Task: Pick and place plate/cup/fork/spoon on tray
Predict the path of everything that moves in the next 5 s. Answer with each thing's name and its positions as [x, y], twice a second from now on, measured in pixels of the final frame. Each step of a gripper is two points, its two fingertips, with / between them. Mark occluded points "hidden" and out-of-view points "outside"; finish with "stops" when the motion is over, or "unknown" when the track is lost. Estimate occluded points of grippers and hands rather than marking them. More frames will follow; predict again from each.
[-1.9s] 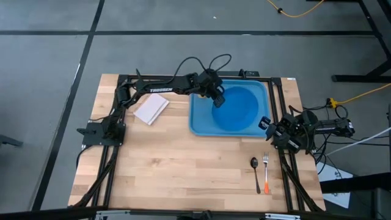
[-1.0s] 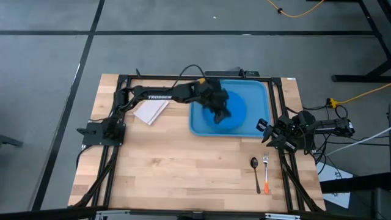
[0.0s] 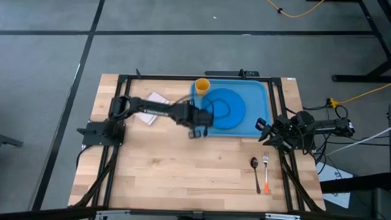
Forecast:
robot's left gripper: [194, 117]/[194, 119] [196, 109]/[197, 111] [199, 113]/[200, 115] [205, 112]/[205, 114] [201, 125]/[202, 128] [179, 136]/[180, 139] [165, 150]/[165, 153] [168, 133]/[167, 135] [164, 125]/[163, 127] [161, 122]/[161, 124] [159, 123]/[159, 125]
robot's right gripper: [263, 144]/[259, 141] [261, 145]/[257, 142] [261, 145]/[257, 142] [261, 145]/[257, 142] [257, 143]/[253, 140] [253, 139]/[250, 136] stops

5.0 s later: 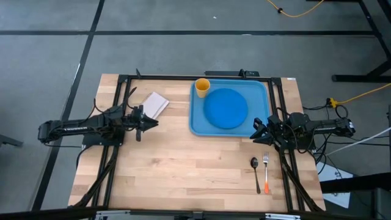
robot's left gripper: [159, 123]/[159, 125] [159, 123]/[159, 125] [151, 114]/[150, 116] [156, 120]/[156, 122] stops
robot's right gripper: [253, 141]/[250, 139] [253, 142]/[250, 138] [252, 136]/[249, 133] [252, 134]/[249, 132] [260, 139]/[256, 136] [247, 169]/[246, 166] [250, 172]/[253, 170] [256, 175]/[259, 174] [257, 178]/[261, 177] [258, 173]/[261, 172] [255, 174]/[258, 173]

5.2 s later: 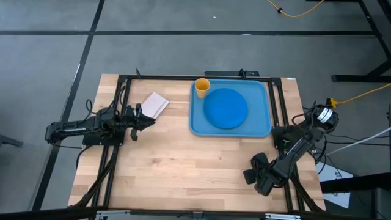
black spoon: [256, 174] [256, 174] [257, 174] [257, 150] [258, 126] [257, 115] [257, 109] stops
robot's right gripper: [255, 173]/[258, 172] [255, 173]/[258, 172] [256, 173]/[256, 172] [251, 156]/[251, 156] [255, 123]/[255, 123] [253, 107]/[253, 107] [257, 108]/[257, 108] [257, 109]/[257, 109] [257, 107]/[259, 107] [245, 109]/[247, 109] [240, 143]/[241, 142]

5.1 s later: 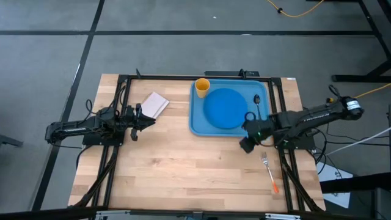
robot's right gripper: [241, 148]/[243, 146] [238, 155]/[239, 153] [232, 150]/[233, 148] [235, 166]/[235, 163] [247, 181]/[248, 180] [255, 177]/[256, 176] [258, 171]/[260, 169] [271, 164]/[273, 163] [268, 166]/[270, 165] [266, 166]/[268, 165] [262, 165]/[264, 164]

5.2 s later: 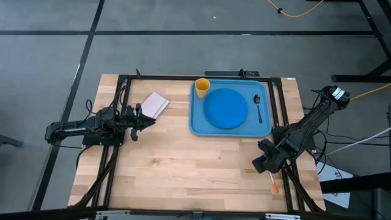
fork with orange handle: [270, 172] [270, 172] [270, 172] [270, 172] [270, 172] [270, 172] [270, 172] [270, 172] [269, 172] [264, 164] [257, 154]
robot's right gripper: [261, 165]/[263, 164] [263, 163]/[265, 162] [266, 166]/[271, 165] [267, 169]/[272, 167] [265, 168]/[269, 166] [263, 167]/[268, 165] [262, 166]/[266, 164] [262, 165]/[265, 164] [262, 165]/[264, 164] [260, 162]/[261, 162] [255, 150]/[255, 150]

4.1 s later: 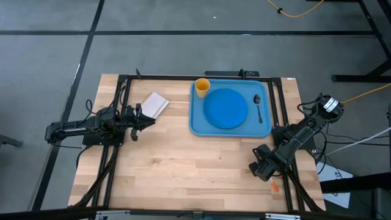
fork with orange handle: [269, 172] [262, 162] [256, 152] [253, 139] [254, 124] [254, 117] [254, 115] [255, 115] [254, 114] stops
robot's right gripper: [263, 165]/[264, 164] [258, 159]/[258, 159] [253, 147]/[254, 147] [251, 133]/[251, 133] [253, 115]/[253, 115] [251, 105]/[252, 105] [252, 111]/[253, 111] [253, 109]/[253, 109] [253, 108]/[253, 108] [251, 107]/[252, 107] [250, 107]/[251, 106]

